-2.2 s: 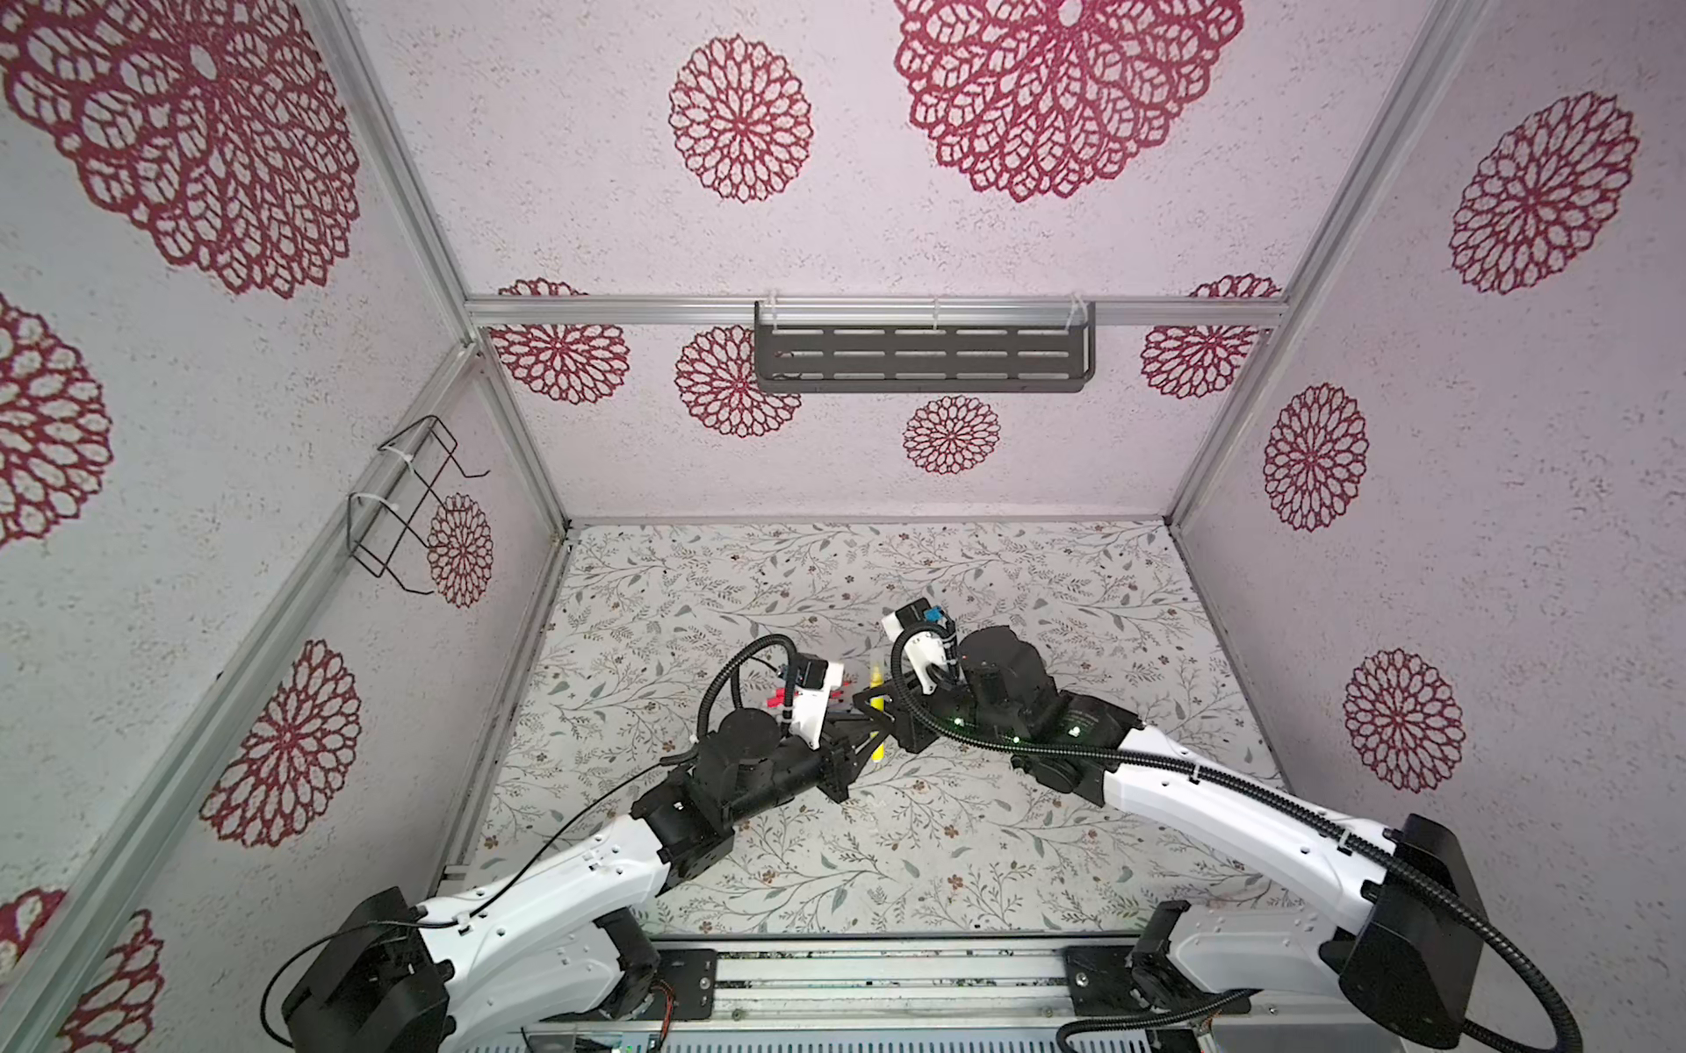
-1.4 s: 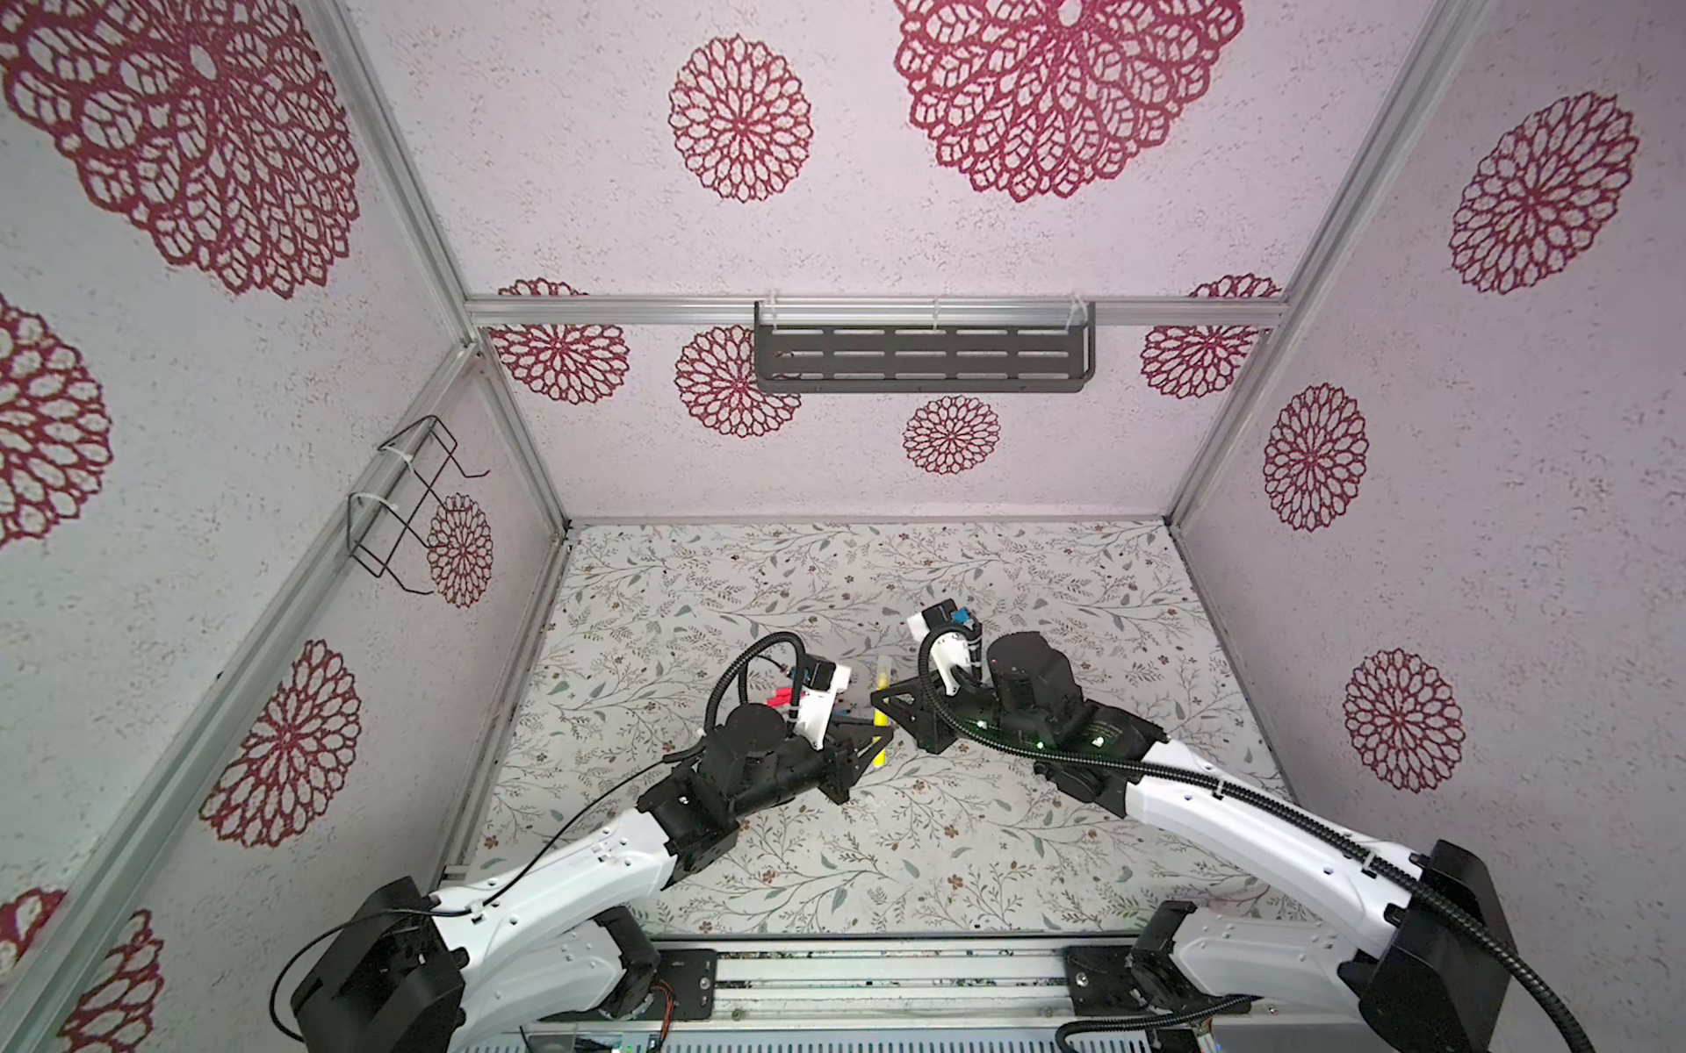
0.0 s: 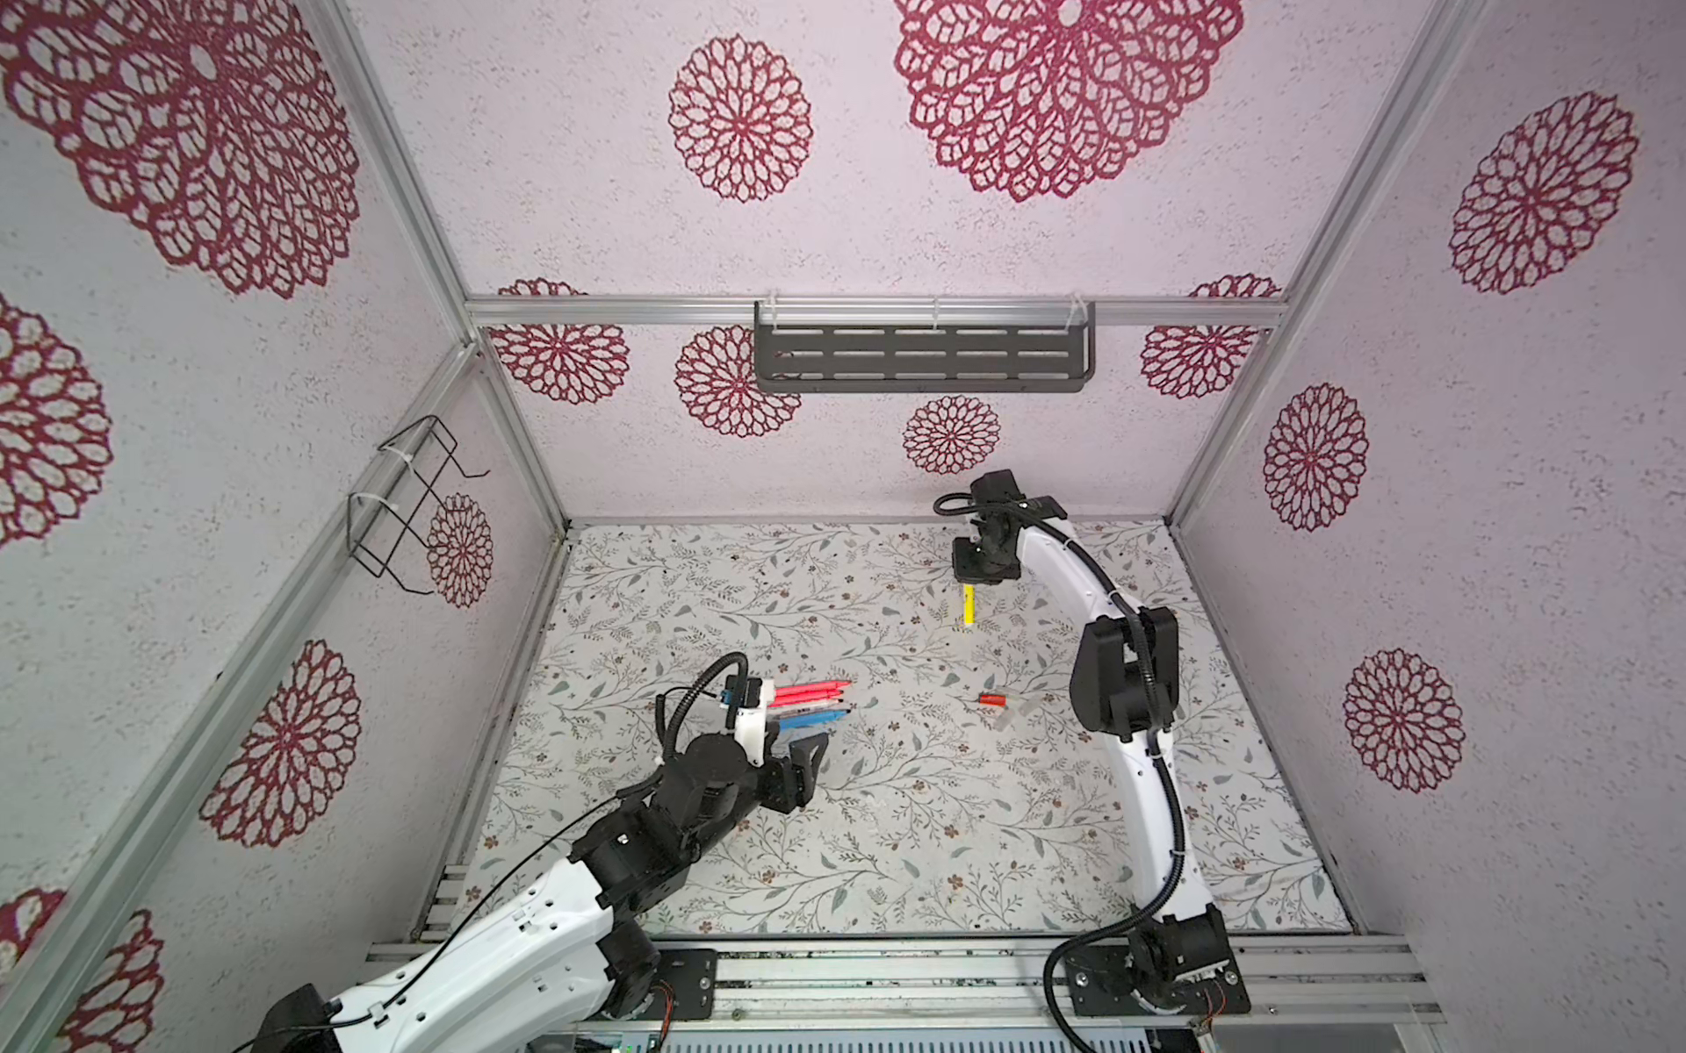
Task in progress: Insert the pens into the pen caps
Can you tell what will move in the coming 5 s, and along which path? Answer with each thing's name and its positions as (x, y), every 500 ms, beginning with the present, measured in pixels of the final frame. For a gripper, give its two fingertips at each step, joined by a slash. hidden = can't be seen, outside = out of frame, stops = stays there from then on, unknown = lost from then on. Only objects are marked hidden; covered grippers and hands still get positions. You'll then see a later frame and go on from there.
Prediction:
robot's left gripper: (778, 728)/(824, 738) (773, 728)/(819, 738) (770, 735)/(817, 744) (776, 718)/(823, 723) (790, 709)/(833, 721) (792, 706)/(830, 719) (794, 712)/(827, 724) (795, 714)/(826, 726) (801, 725)/(829, 737) (817, 750)/(843, 761) (818, 764)/(830, 769)
robot's right gripper: (966, 573)/(974, 574) (972, 582)/(987, 583) (967, 588)/(997, 587) (943, 636)/(980, 617) (973, 719)/(1011, 688) (972, 733)/(1008, 705) (971, 731)/(1007, 705) (972, 734)/(1008, 709) (976, 735)/(1011, 708) stops

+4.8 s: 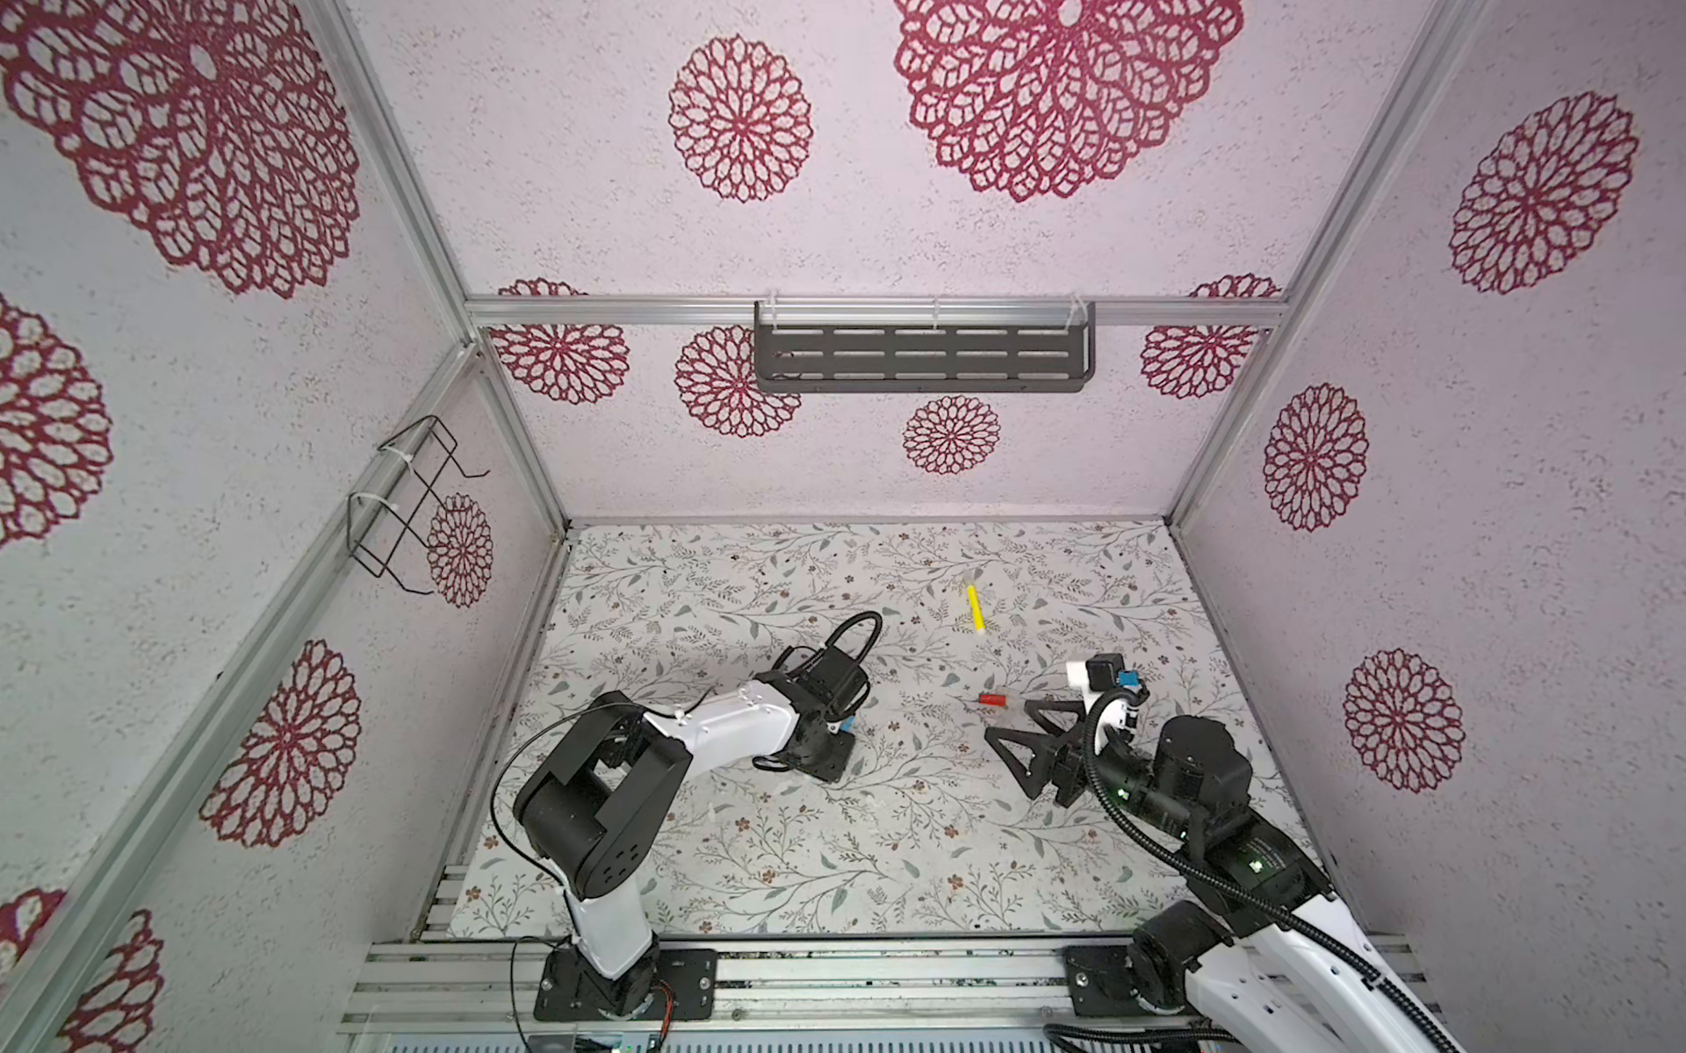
blue pen: (825, 737) (835, 753) (893, 740) (913, 740) (918, 740) (915, 740) (911, 740) (902, 738) (893, 737) (885, 741) (881, 744)
robot's left gripper: (814, 760)/(833, 768) (824, 775)/(833, 779) (880, 771)/(888, 775) (904, 767)/(912, 771) (909, 770)/(917, 774) (911, 771)/(921, 775) (910, 766)/(919, 771) (912, 761)/(920, 765) (902, 761)/(910, 765) (894, 761)/(902, 765) (886, 770)/(894, 774)
robot's right gripper: (985, 733)/(1021, 708) (984, 726)/(1027, 712) (940, 743)/(968, 737) (908, 738)/(925, 736) (906, 737)/(910, 736) (902, 739)/(906, 738) (899, 736)/(904, 735) (892, 735)/(897, 734) (918, 708)/(946, 707) (996, 705)/(1033, 719) (1000, 713)/(1026, 721)

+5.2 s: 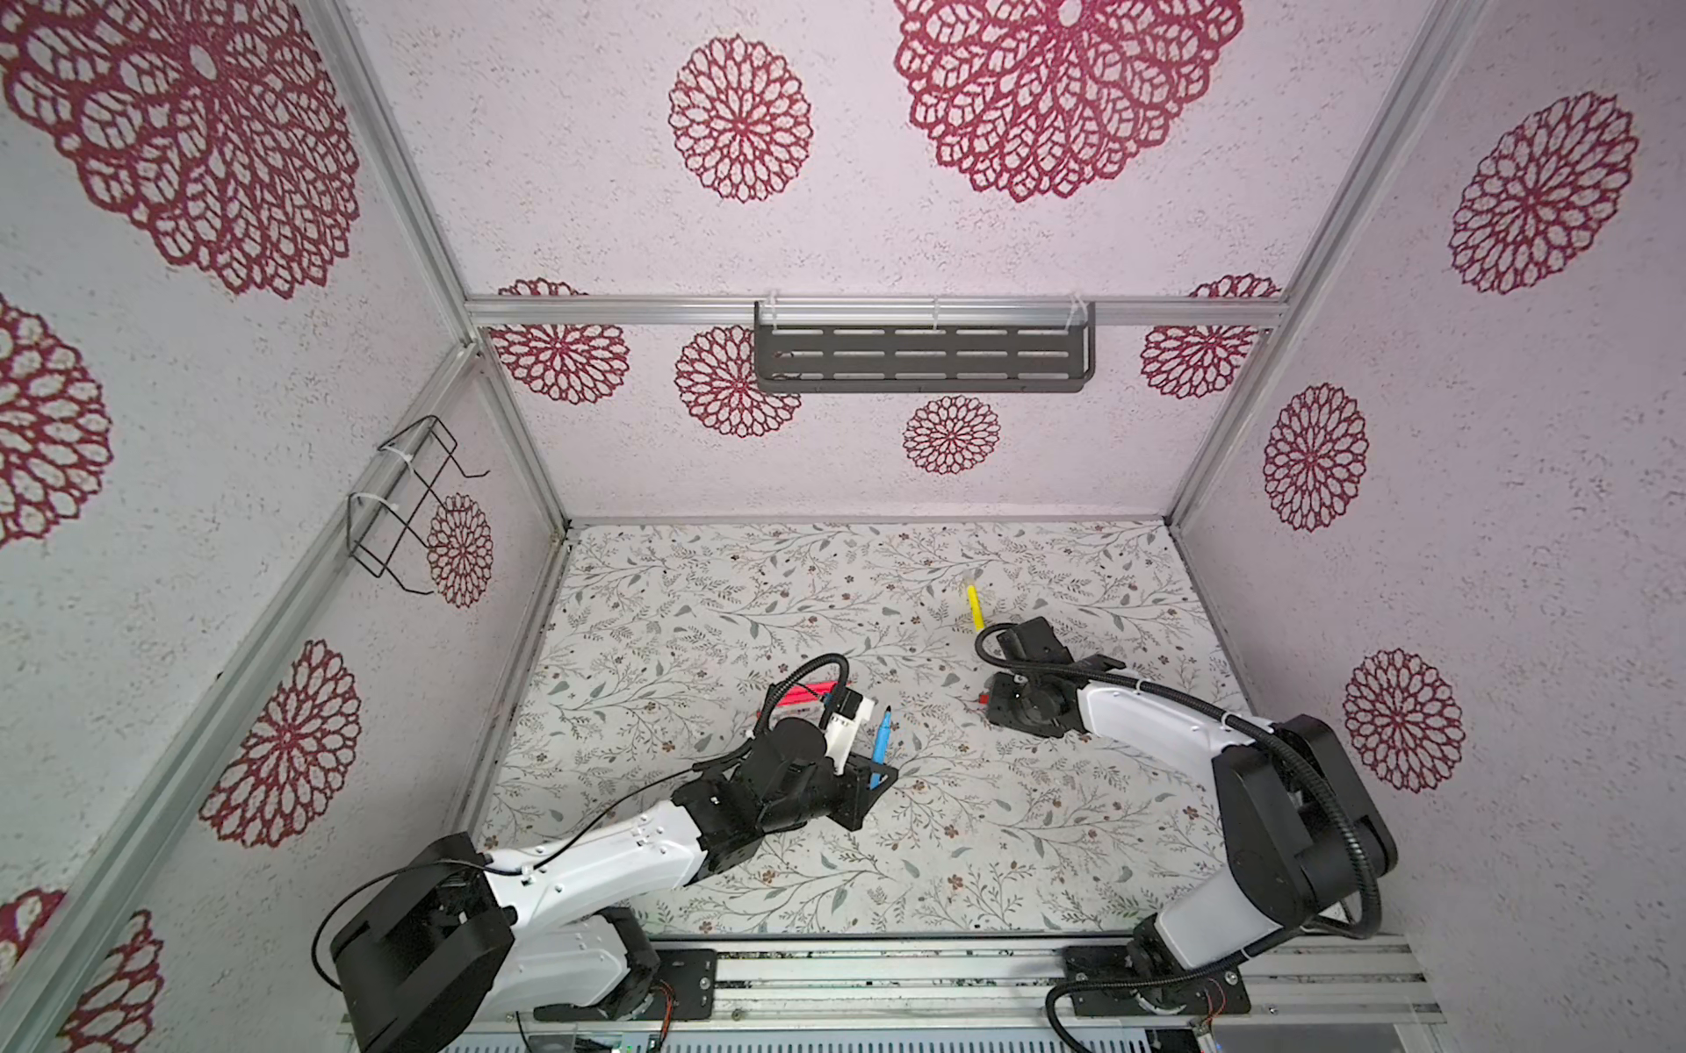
blue pen: (880, 745) (877, 748) (877, 748) (880, 748) (927, 763) (943, 753) stops
clear pen cap: hidden hidden hidden hidden (972, 677) (966, 670) (954, 680) (950, 686) (946, 698) (938, 708) (938, 709)
robot's left gripper: (888, 773)/(896, 777) (884, 775)/(893, 779) (884, 774)/(893, 778) (887, 774)/(895, 779) (937, 788)/(945, 794) (955, 778)/(962, 783) (954, 776)/(961, 781) stops
robot's right gripper: (996, 708)/(1021, 715) (997, 712)/(1020, 718) (1002, 714)/(1014, 717) (1003, 720)/(1011, 723) (975, 676)/(979, 677) (964, 672)/(966, 671) (954, 681)/(956, 680) (949, 690)/(951, 688) (946, 704)/(948, 702) (945, 727)/(958, 712) (936, 664)/(957, 652)

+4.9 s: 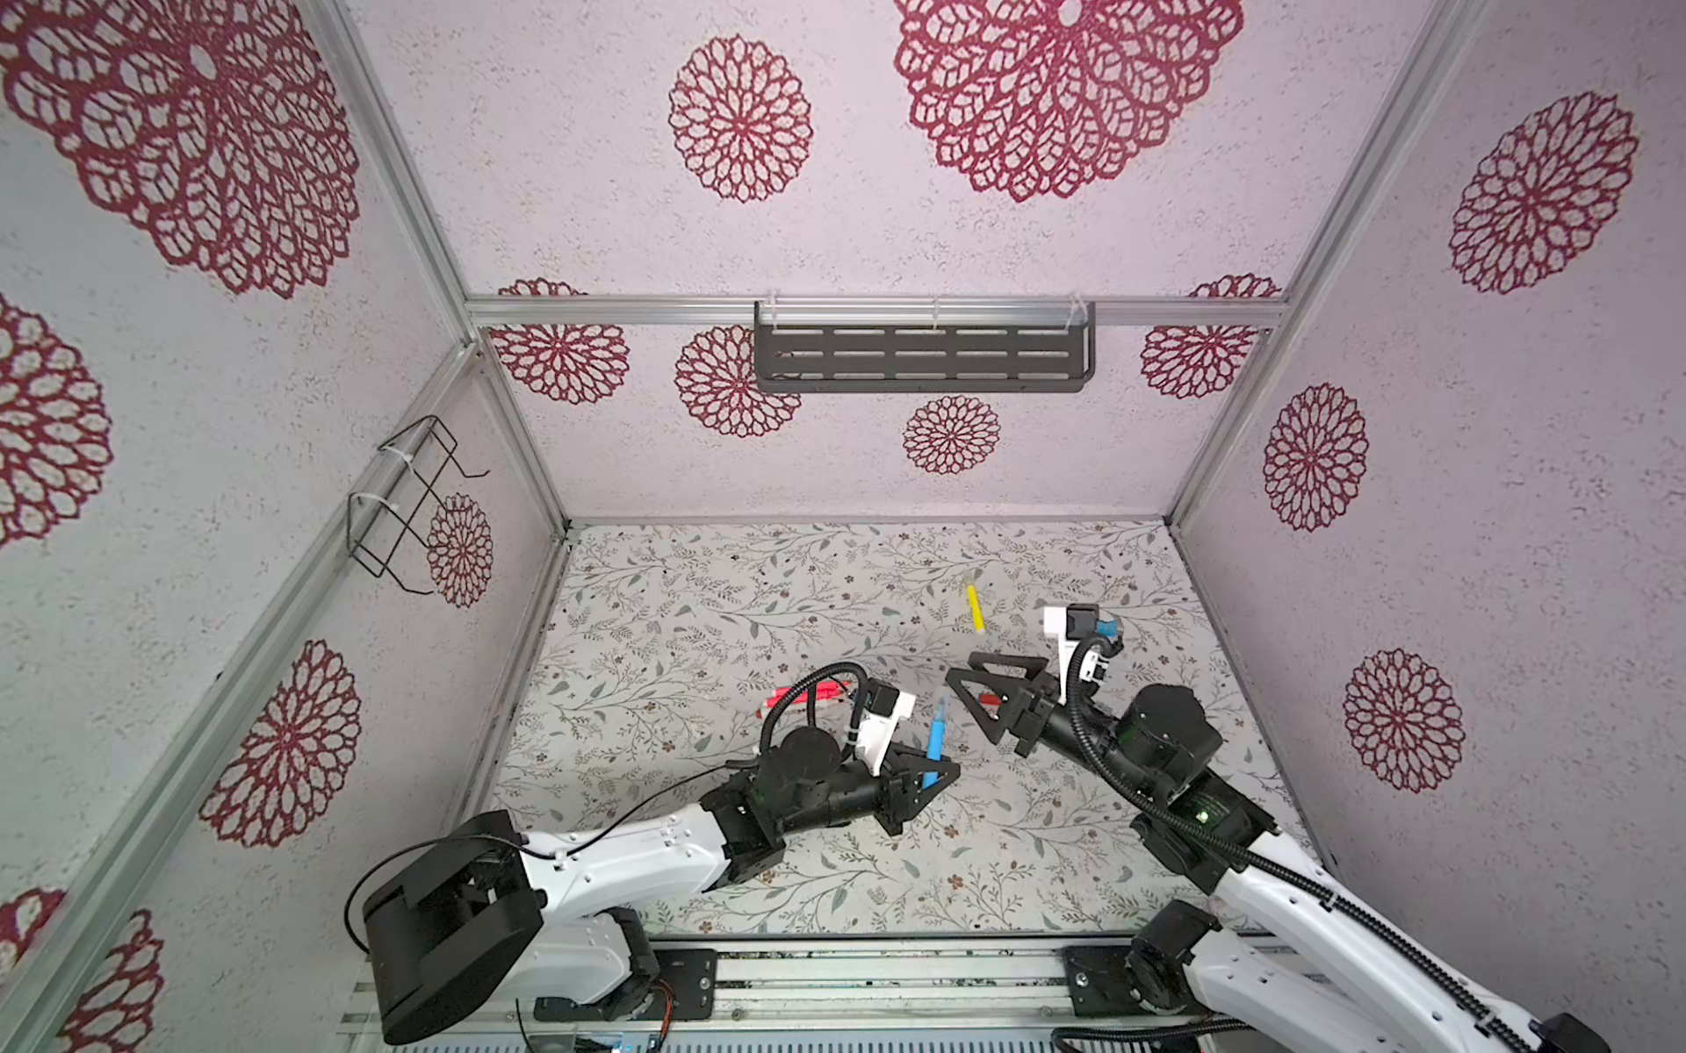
blue pen: (933, 748) (933, 750) (928, 755) (923, 761) (917, 767) (905, 773) (891, 758) (878, 722) (886, 731) (902, 727) (939, 708)
clear pen cap: (938, 708) (938, 710) (935, 716) (932, 724) (928, 730) (917, 736) (901, 720) (883, 683) (888, 691) (890, 695) hidden
robot's left gripper: (949, 764)/(956, 770) (950, 766)/(957, 771) (950, 766)/(957, 771) (947, 768)/(953, 774) (928, 780)/(933, 786) (913, 788)/(917, 794) (912, 790)/(915, 796) (897, 738)/(904, 743) (905, 744)/(913, 749) (904, 742)/(911, 747) (859, 728)/(895, 741)
robot's right gripper: (947, 673)/(968, 659) (920, 676)/(937, 667) (922, 689)/(933, 682) (925, 700)/(929, 697) (912, 718)/(917, 714) (895, 728)/(901, 726) (899, 727)/(908, 724) (959, 712)/(996, 693) (885, 720)/(913, 704) (871, 717)/(881, 711) (911, 691)/(920, 688)

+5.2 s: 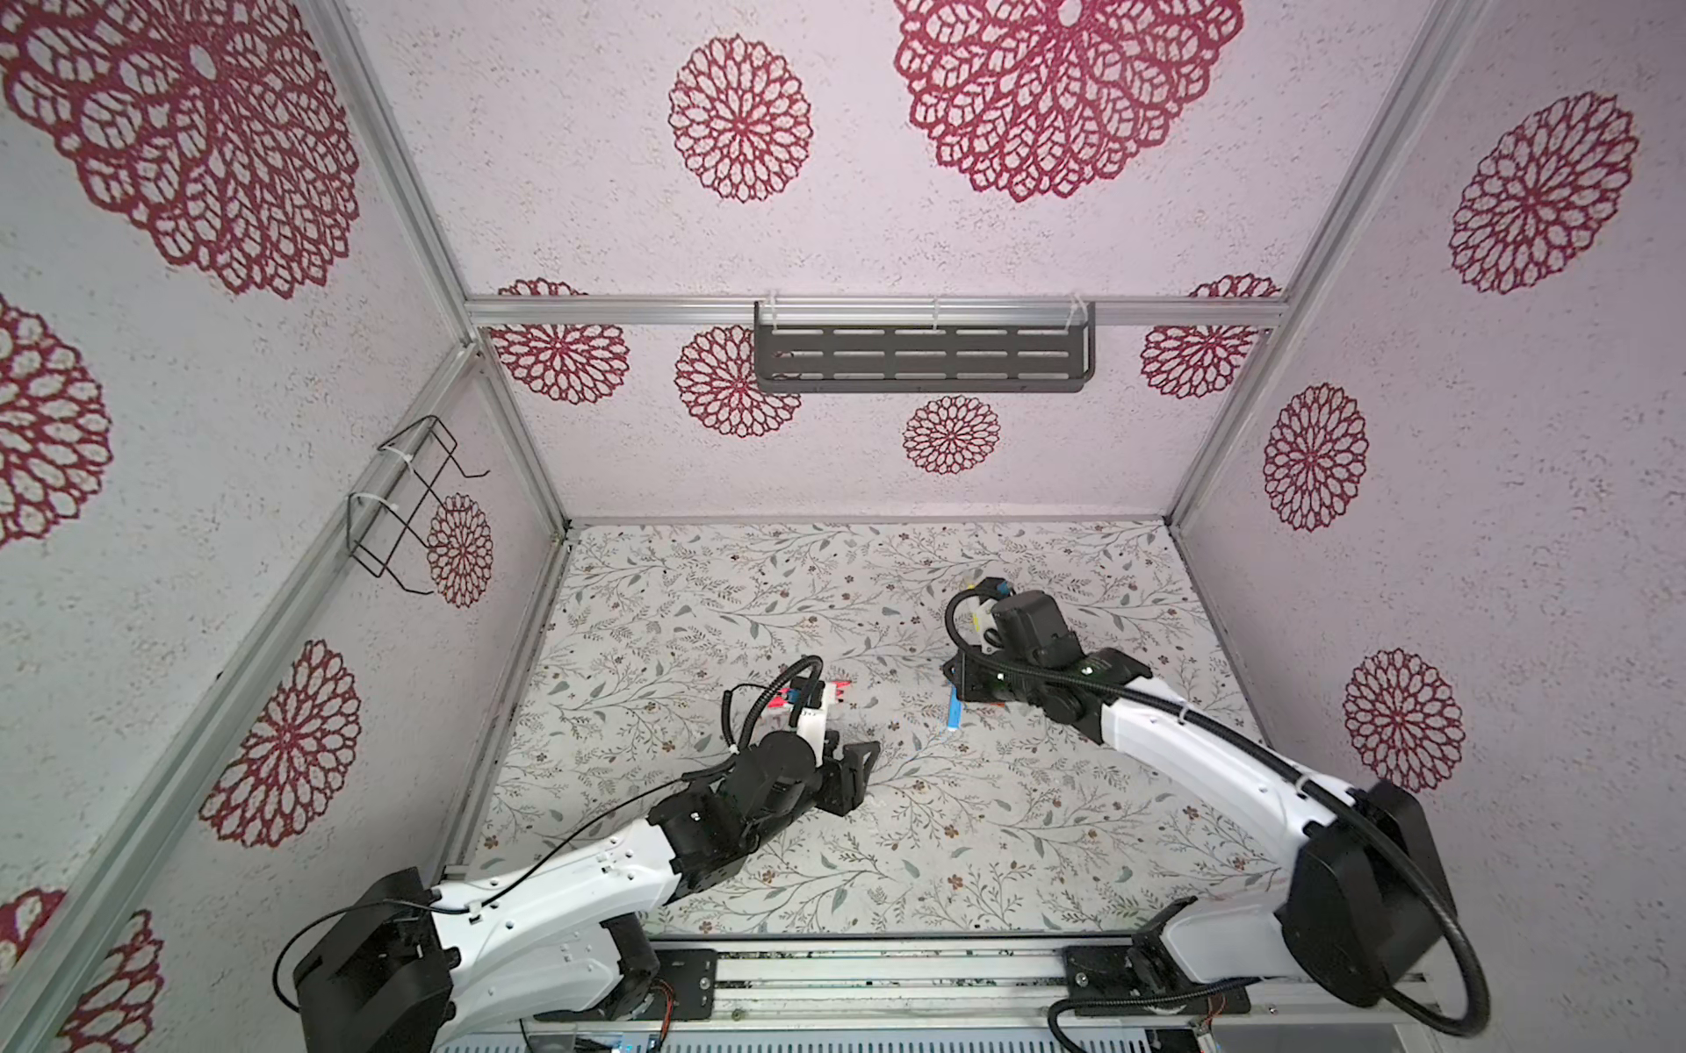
blue pen: (954, 700) (955, 670) (956, 640) (956, 617) (957, 619) (958, 619) (959, 619) hidden hidden hidden hidden
robot's left gripper: (838, 736)/(876, 746) (813, 738)/(852, 746) (801, 742)/(840, 749) stops
robot's right gripper: (946, 670)/(956, 670) (924, 599)/(933, 598) (943, 598)/(953, 598) (949, 602)/(974, 599) (950, 624)/(967, 621) (950, 628)/(965, 627) (951, 628)/(969, 625) (954, 629)/(968, 628) (957, 631)/(967, 629) (964, 621)/(974, 619) (965, 623)/(981, 621)

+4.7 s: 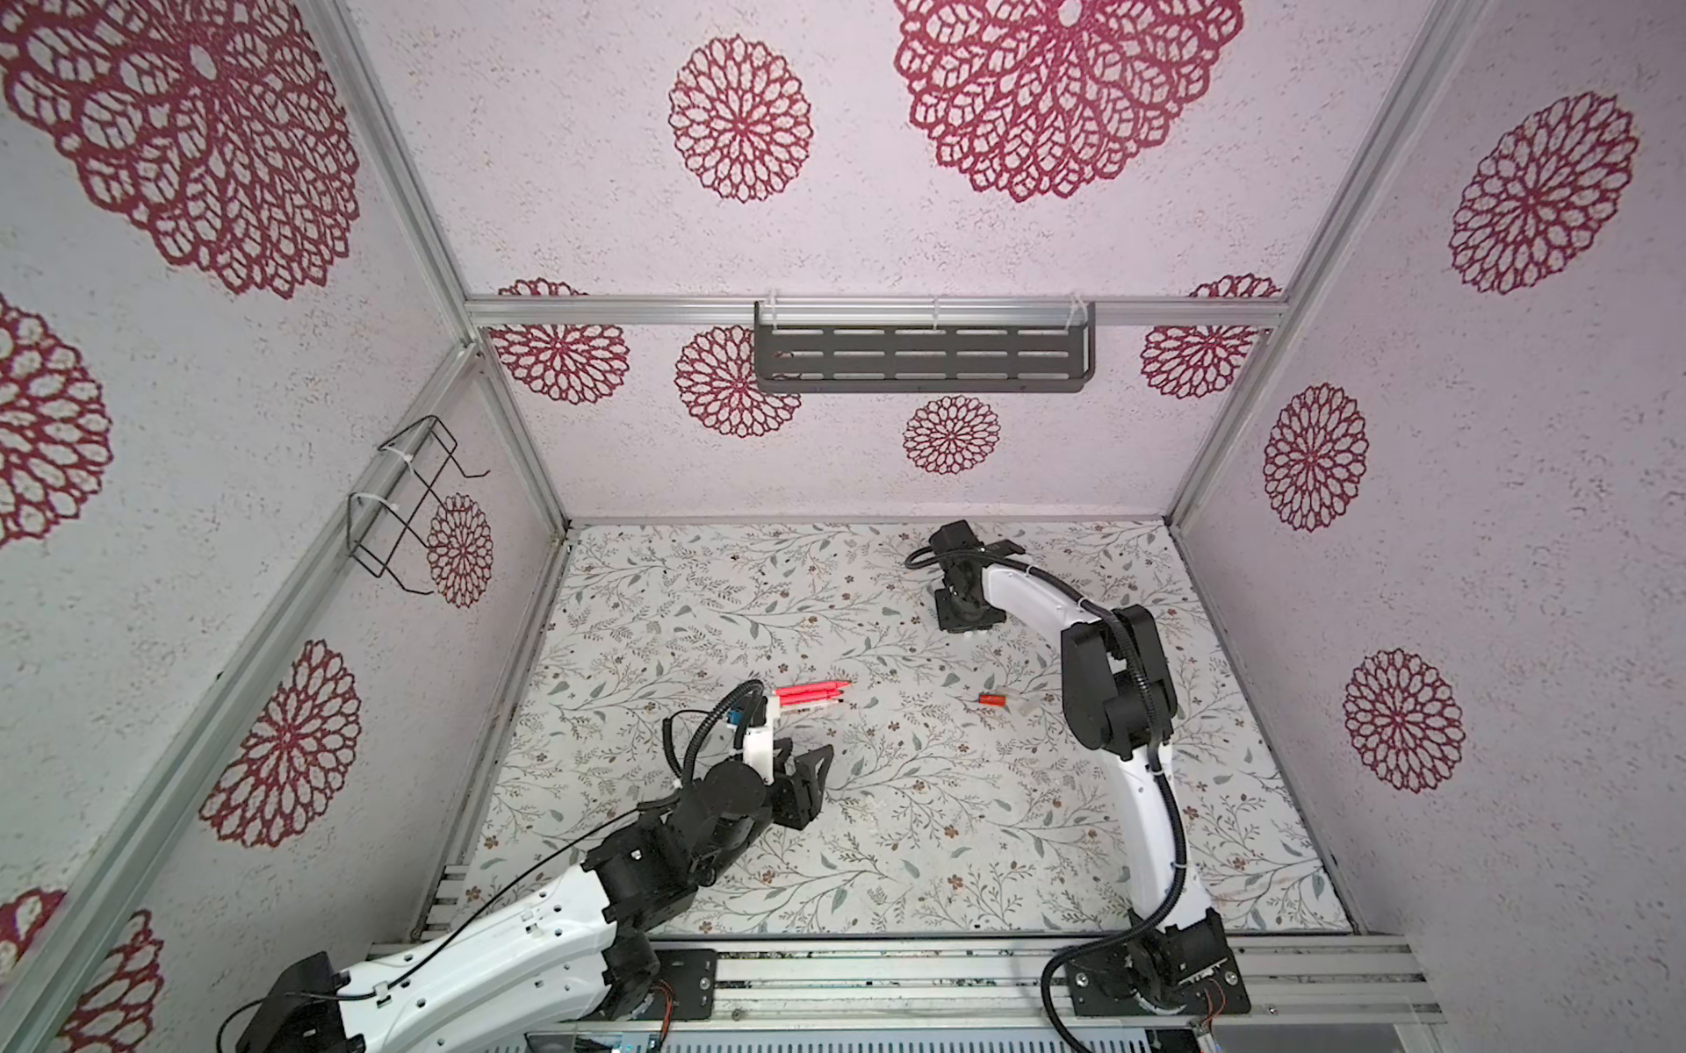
robot's left gripper: (792, 743)/(830, 751) (791, 743)/(830, 750) (785, 724)/(826, 731) (755, 693)/(793, 688) (753, 700)/(789, 695) (755, 700)/(790, 694) (758, 702)/(792, 697) (770, 717)/(804, 713) (806, 746)/(841, 746) (820, 742)/(854, 745) (838, 755)/(866, 762)
robot's right gripper: (963, 621)/(976, 619) (966, 622)/(982, 620) (950, 608)/(980, 604) (925, 686)/(961, 667) (949, 740)/(983, 723) (949, 747)/(981, 733) (947, 747)/(979, 732) (948, 747)/(980, 733) (952, 742)/(984, 729) stops

